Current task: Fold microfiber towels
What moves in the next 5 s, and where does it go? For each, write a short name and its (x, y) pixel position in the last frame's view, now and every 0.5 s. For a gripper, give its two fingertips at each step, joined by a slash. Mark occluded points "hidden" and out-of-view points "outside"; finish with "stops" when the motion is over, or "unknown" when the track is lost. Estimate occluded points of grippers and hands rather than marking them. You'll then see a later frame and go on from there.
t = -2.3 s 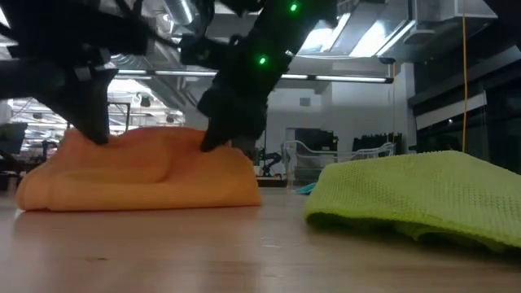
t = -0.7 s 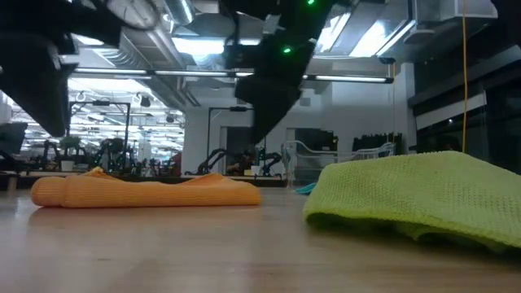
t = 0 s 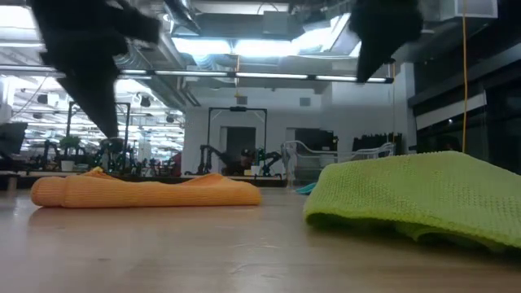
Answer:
orange microfiber towel: (147, 193) (147, 193) (147, 193) (147, 193) (157, 192) (174, 188) (177, 183) (176, 183) (174, 185) stops
robot's left gripper: (112, 136)/(115, 139) (160, 98)/(157, 90) (162, 87)/(162, 81) (153, 153)/(149, 150) (175, 197)/(172, 197) (179, 201)/(179, 201) (195, 166)/(195, 166) (199, 166)/(199, 166) (198, 167)/(206, 168) (163, 125)/(169, 127) (163, 181)/(170, 182)
robot's right gripper: (361, 82)/(364, 74) (452, 114)/(433, 118) (357, 99)/(337, 110) (358, 102)/(338, 113) (359, 102)/(338, 113) (361, 105)/(340, 115) (361, 105)/(341, 116) (361, 105)/(341, 116) (360, 105)/(341, 116) (280, 111)/(278, 118) (211, 162)/(220, 164)

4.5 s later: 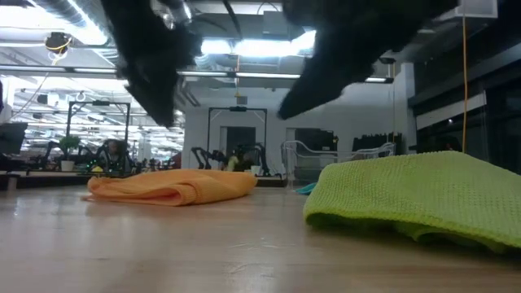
orange microfiber towel: (173, 186) (173, 186) (167, 188) (166, 189) (166, 189) (165, 189) (163, 189) (161, 190) (160, 190) (157, 191) (141, 192)
robot's left gripper: (163, 125)/(169, 127) (163, 181)/(170, 182) (131, 192)/(136, 194) (168, 160)/(172, 165) (175, 181)/(179, 187) (167, 164)/(172, 172) (158, 170)/(162, 175) (144, 182)/(148, 189) (145, 163)/(149, 167) (128, 168)/(125, 173) (85, 199)/(86, 203)
robot's right gripper: (280, 111)/(278, 118) (211, 162)/(220, 164) (204, 190)/(214, 190) (187, 170)/(198, 170) (184, 200)/(197, 198) (184, 200)/(197, 197) (179, 164)/(191, 164) (186, 197)/(198, 193) (184, 169)/(196, 168) (175, 166)/(187, 166) (186, 176)/(197, 175)

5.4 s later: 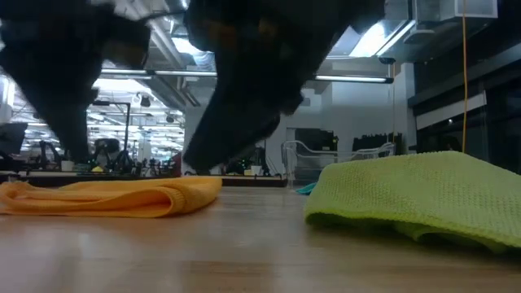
orange microfiber towel: (112, 197) (112, 197) (112, 197) (107, 198) (101, 198) (100, 187) (105, 144) (110, 157) (110, 167) (115, 179) (129, 190)
robot's left gripper: (89, 158)/(88, 156) (75, 156)/(57, 156) (57, 191)/(12, 208) (49, 209)/outside (12, 230)/outside outside outside outside outside outside outside
robot's right gripper: (188, 164)/(196, 170) (184, 139)/(189, 147) (157, 159)/(168, 156) (157, 240)/(170, 219) (173, 245)/(180, 231) (183, 225)/(183, 224) (213, 82)/(213, 83) (217, 115)/(217, 115) (221, 116)/(220, 116) (223, 116)/(223, 116) (294, 173)/(292, 174)

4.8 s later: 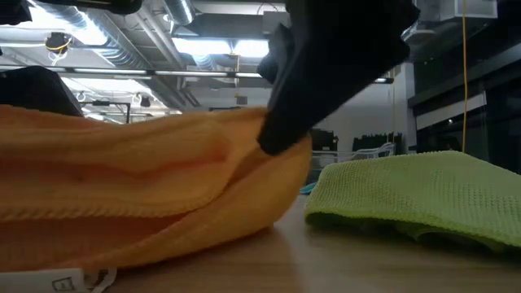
orange microfiber towel: (124, 188) (136, 190) (146, 189) (163, 188) (171, 205) (165, 208) (151, 184) (135, 155) (130, 118) (114, 126) (108, 167)
robot's left gripper: outside outside outside outside outside outside outside (8, 196)/(8, 197) outside outside (2, 189)/(2, 189)
robot's right gripper: (267, 152)/(266, 152) (317, 180)/(314, 181) (297, 163)/(293, 164) (297, 161)/(288, 164) (361, 191)/(285, 196) (297, 291)/(260, 248) (267, 261)/(266, 260) (209, 144)/(209, 144) (222, 93)/(222, 93) (211, 86)/(211, 86) (200, 159)/(200, 159)

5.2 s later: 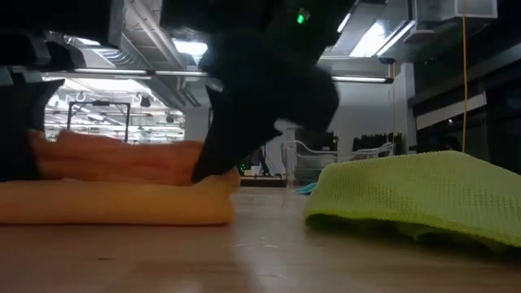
orange microfiber towel: (110, 186) (110, 185) (112, 187) (115, 190) (115, 190) (121, 190) (127, 190) (133, 190) (133, 191) (133, 191) (140, 184)
robot's left gripper: (23, 195)/(23, 195) (46, 190)/(32, 207) (49, 155)/(37, 170) (51, 132)/(38, 145) (95, 165)/(93, 178) (107, 185)/(108, 199) (98, 119)/(99, 130) (43, 115)/(43, 124) stops
robot's right gripper: (202, 182)/(202, 181) (201, 199)/(208, 183) (207, 174)/(215, 158) (213, 136)/(219, 126) (176, 157)/(190, 149) (205, 191)/(217, 180) (209, 113)/(219, 109) (177, 125)/(184, 127) (146, 168)/(163, 154) (157, 232)/(168, 203) (173, 224)/(175, 221)

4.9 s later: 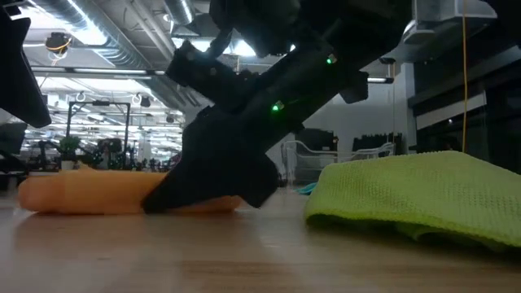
orange microfiber towel: (131, 191) (175, 153) (218, 115) (265, 111) (312, 115) (325, 151) (327, 167) (332, 174) stops
robot's left gripper: (43, 115)/(44, 124) (39, 117)/(39, 125) (33, 118)/(33, 127) (33, 119)/(33, 128) (40, 118)/(41, 127) (42, 119)/(43, 127) (43, 119)/(45, 127) (43, 118)/(44, 127) (43, 118)/(44, 127) (47, 119)/(49, 128) (69, 127)/(75, 135)
robot's right gripper: (165, 231)/(170, 220) (180, 200)/(181, 199) (221, 105)/(221, 105) (319, 47)/(319, 47) (326, 96)/(326, 95) (326, 141)/(327, 141) (328, 156)/(329, 155) (336, 167)/(337, 163) (329, 138)/(330, 140) (321, 126)/(325, 128) (371, 72)/(373, 80)

